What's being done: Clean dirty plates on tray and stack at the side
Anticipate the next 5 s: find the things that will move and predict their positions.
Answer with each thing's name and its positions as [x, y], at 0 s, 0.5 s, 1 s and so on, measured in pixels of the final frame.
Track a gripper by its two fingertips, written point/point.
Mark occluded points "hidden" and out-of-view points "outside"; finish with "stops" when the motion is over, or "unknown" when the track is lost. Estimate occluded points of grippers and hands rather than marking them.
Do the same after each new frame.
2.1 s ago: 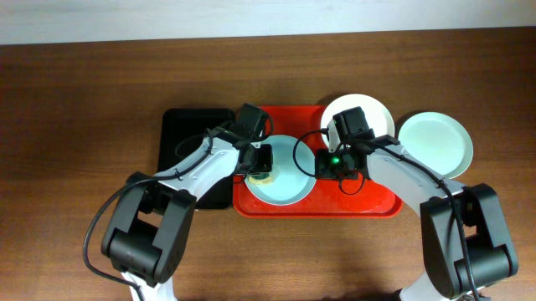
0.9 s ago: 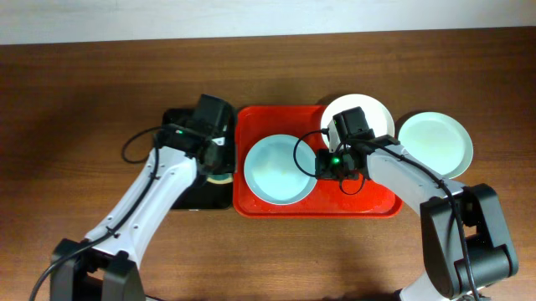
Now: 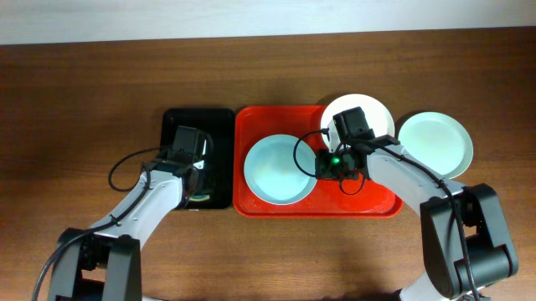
light blue plate: [281, 170] [281, 170] [281, 170] [282, 170] [281, 166] [265, 143] [248, 123] [230, 115] [212, 107] [201, 98] [197, 93]
robot's left gripper: [194, 180]/[199, 180] [148, 137]/[187, 127] [90, 156]/[130, 130] stops
robot's right gripper: [317, 170]/[317, 170] [311, 170]/[321, 171] [311, 172]/[322, 172] [318, 174]/[321, 175] [319, 173]/[319, 173] [314, 158]/[315, 158] [281, 120]/[281, 120] [268, 111]/[269, 111] [256, 103]/[257, 103] [235, 87]/[235, 87] [228, 82]/[228, 82]

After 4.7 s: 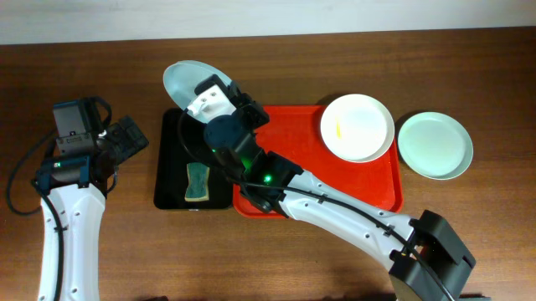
light blue plate: [199, 94] [195, 92] [197, 96] [217, 102] [248, 109] [375, 129] [452, 156] [443, 150] [436, 145] stops
robot's right gripper: [233, 84]/[234, 84] [228, 82]/[228, 82] [228, 82]/[228, 81] [248, 108]/[248, 108] [292, 106]/[292, 106] [411, 145]/[411, 146] [485, 180]/[485, 180] [458, 167]/[478, 190] [411, 152]/[437, 168] [361, 149]/[380, 151] [324, 138]/[342, 133]

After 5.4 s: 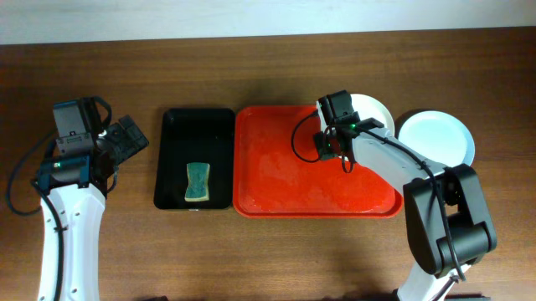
white plate: [358, 128] [358, 140] [314, 157] [296, 165] stops
robot's left gripper: [91, 156]/[131, 131] [91, 156]/[131, 131] [91, 156]/[131, 131] [91, 156]/[131, 131] [91, 156]/[131, 131] [91, 156]/[131, 131] [91, 156]/[131, 131] [91, 156]/[131, 131] [110, 161]/[148, 137] [164, 186]/[182, 179] [183, 182]/[199, 180]
robot's right gripper: [323, 145]/[337, 140] [320, 148]/[321, 148] [266, 179]/[268, 178] [268, 161]/[300, 149] [338, 156]/[355, 156] [335, 157]/[348, 156] [331, 159]/[341, 158] stops

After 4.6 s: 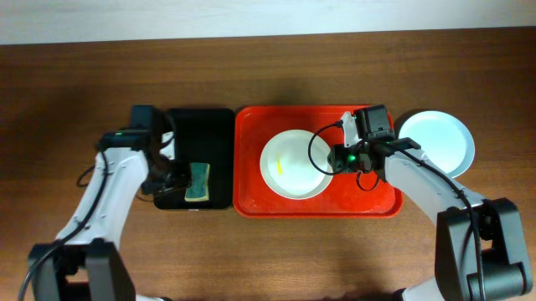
green and yellow sponge: [198, 182] [198, 182] [198, 182] [198, 182] [196, 178] [193, 168] [189, 158] [190, 160] [193, 153] [205, 139] [227, 138]
robot's left gripper: [174, 187]/[188, 182] [182, 181]/[198, 180] [186, 177]/[196, 177] [191, 182]/[200, 181] [196, 183]/[197, 183] [181, 147]/[181, 147] [181, 151]/[181, 151] [186, 159]/[186, 159] [186, 145]/[186, 145] [195, 140]/[195, 140] [239, 133]/[239, 133]
robot's right gripper: [329, 159]/[341, 158] [329, 159]/[341, 158] [329, 159]/[341, 158] [329, 159]/[341, 158] [329, 159]/[341, 158] [328, 163]/[332, 163] [323, 162]/[335, 161] [330, 165]/[330, 165] [327, 162]/[327, 162] [324, 161]/[327, 161] [319, 161]/[320, 161]

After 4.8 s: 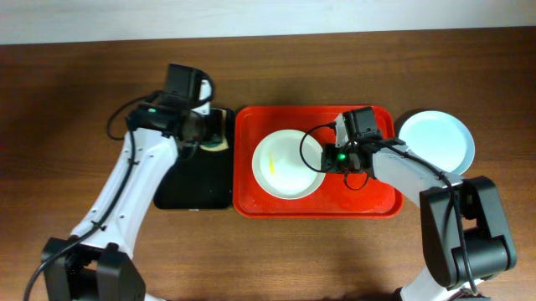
green and yellow sponge: [214, 131] [247, 149] [265, 164] [281, 161] [270, 151] [270, 157] [270, 163] [279, 159] [283, 154] [278, 165] [275, 164]
robot's left gripper: [213, 128]/[213, 128] [257, 146]/[257, 146] [266, 160]/[266, 160] [285, 158]/[285, 158] [269, 148]/[269, 148] [259, 152]/[259, 152] [270, 161]/[270, 161] [285, 158]/[285, 158] [286, 149]/[286, 149] [282, 162]/[282, 162] [300, 162]/[300, 162]

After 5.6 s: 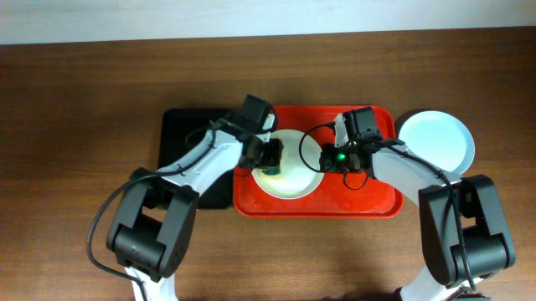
green and yellow sponge: [271, 163] [285, 175] [294, 178] [294, 176] [285, 173] [282, 171] [249, 148] [214, 149] [202, 153] [197, 158] [196, 170]
robot's left gripper: [274, 159]/[274, 159] [280, 167]/[280, 167] [300, 175]/[300, 175] [297, 171]/[297, 171] [283, 170]/[283, 170] [283, 167]/[283, 167] [251, 139]/[251, 139] [207, 147]/[207, 147] [198, 148]/[198, 148] [191, 150]/[191, 150] [190, 167]/[198, 166]

